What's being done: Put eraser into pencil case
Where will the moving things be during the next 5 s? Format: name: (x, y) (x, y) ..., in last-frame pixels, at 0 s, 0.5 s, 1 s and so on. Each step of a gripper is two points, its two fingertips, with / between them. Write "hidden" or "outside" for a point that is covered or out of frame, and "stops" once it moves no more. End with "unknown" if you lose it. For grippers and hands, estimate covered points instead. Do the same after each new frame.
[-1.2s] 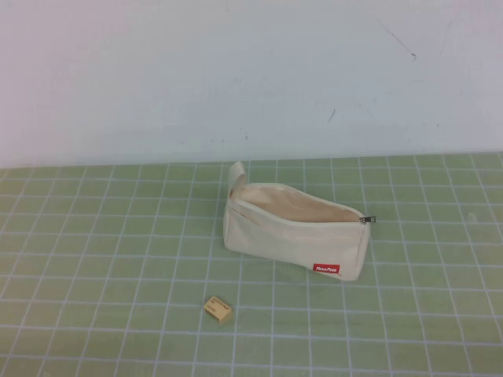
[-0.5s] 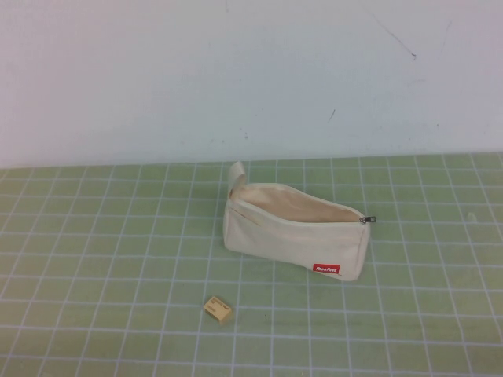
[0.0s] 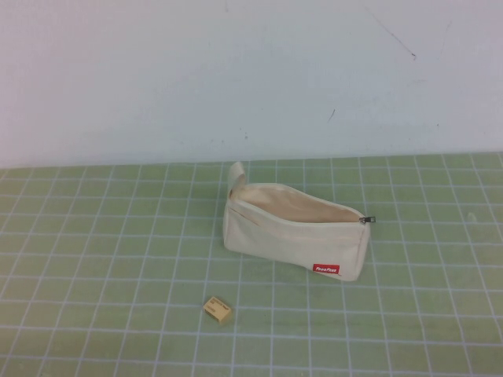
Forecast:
small tan eraser: (219, 309) (219, 309) (219, 309) (219, 309) (219, 309) (219, 309) (219, 309) hidden hidden hidden (223, 299)
robot's left gripper: outside outside outside outside outside outside (29, 334)/(29, 334) (207, 306)/(219, 308) (205, 294)/(235, 314) (214, 297)/(240, 316) (225, 294)/(244, 305)

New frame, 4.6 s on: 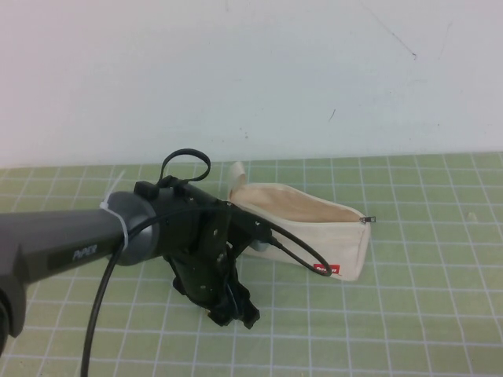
robot's left gripper: (216, 299)/(238, 315) (228, 293)/(247, 304) (307, 177)/(327, 185) (286, 174)/(315, 190) (279, 113)/(281, 114) outside (9, 247)/(9, 247) (50, 274)/(50, 274) outside outside outside

